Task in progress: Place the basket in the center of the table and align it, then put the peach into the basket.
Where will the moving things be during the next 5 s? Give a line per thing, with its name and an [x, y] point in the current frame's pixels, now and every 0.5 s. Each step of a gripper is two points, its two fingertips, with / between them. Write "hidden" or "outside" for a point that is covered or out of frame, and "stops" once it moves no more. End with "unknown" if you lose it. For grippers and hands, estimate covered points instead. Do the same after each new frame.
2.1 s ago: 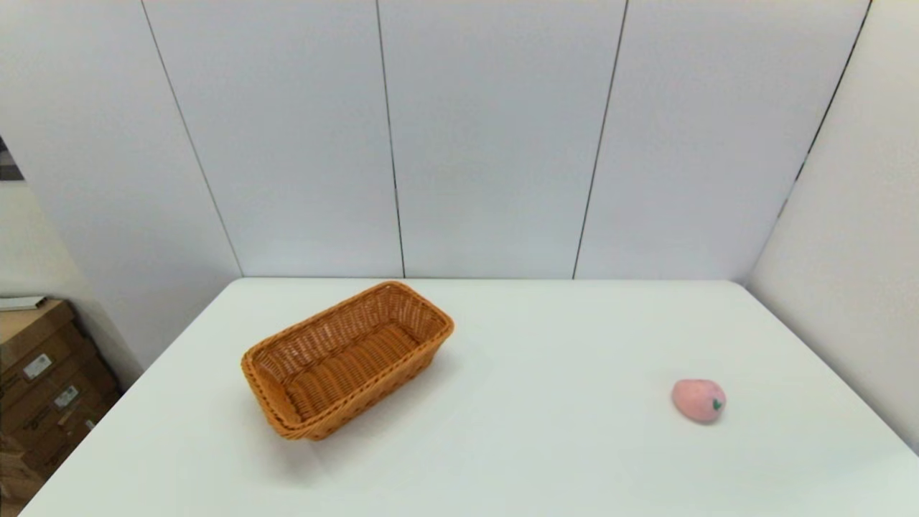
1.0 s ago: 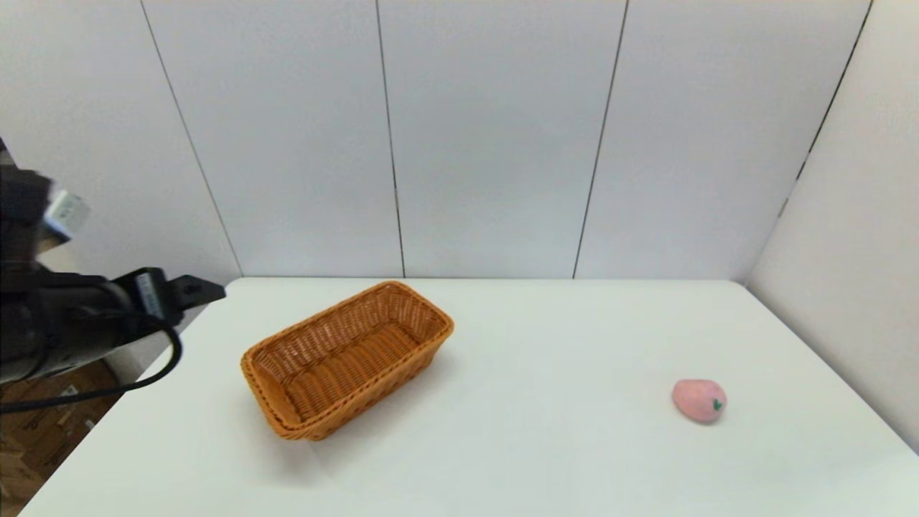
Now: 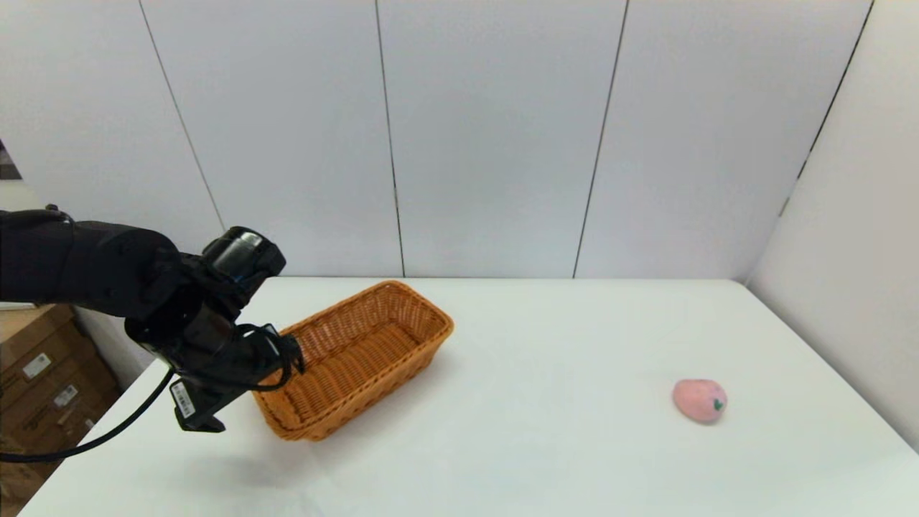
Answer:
brown wicker basket: [347, 360] [347, 360] [347, 360] [348, 360] [362, 350] [399, 336] [456, 373] [494, 429] [485, 437] stops
left gripper: [303, 373]/[224, 428] [308, 386]/[238, 439] [303, 407]/[251, 447] [295, 418]/[277, 427] [312, 398]/[295, 407] [335, 386]/[317, 394] [373, 411]/[355, 416] [398, 450]/[381, 451] [394, 447]/[364, 453] [391, 427]/[339, 444] [297, 361]/[241, 386]

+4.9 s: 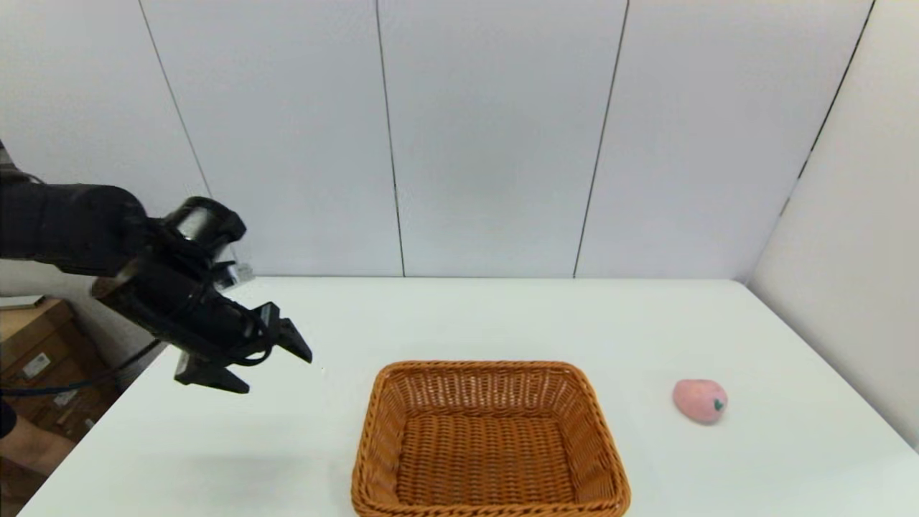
left gripper: [312, 360]/[248, 389] [201, 367]/[190, 362] outside outside outside outside outside outside outside outside outside
right gripper: outside outside outside outside outside outside outside [756, 366]/[764, 363] [655, 346]/[718, 362] [677, 365]/[747, 388] [688, 388]/[735, 406]

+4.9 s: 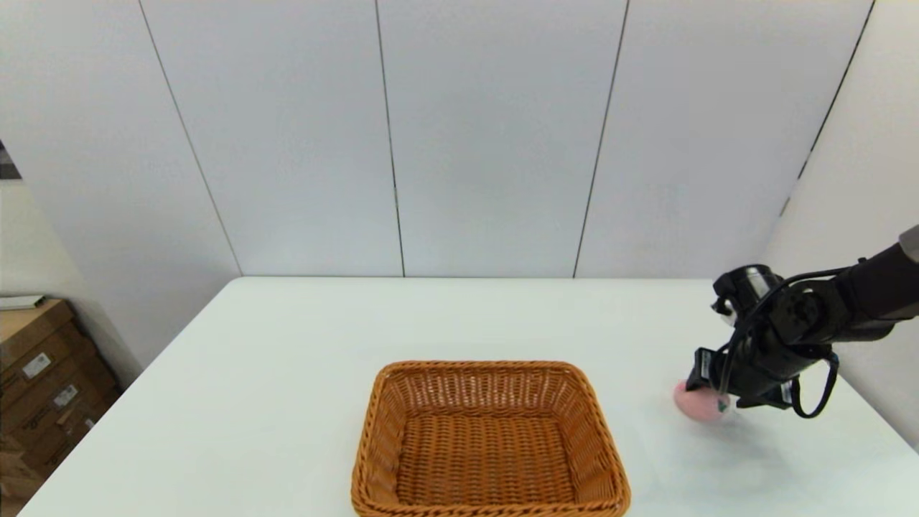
pink peach: [701, 401] [707, 402] [704, 388] [636, 351] [576, 377] [528, 411] [528, 451] stops
right gripper: [686, 388]/[737, 406] [698, 388]/[726, 401] [698, 375]/[722, 383] [627, 343]/[654, 347] [564, 369]/[593, 371] [511, 393]/[548, 394] [530, 377]/[590, 383] [637, 314]/[699, 339] [736, 306]/[803, 344] [823, 400]/[891, 439] outside

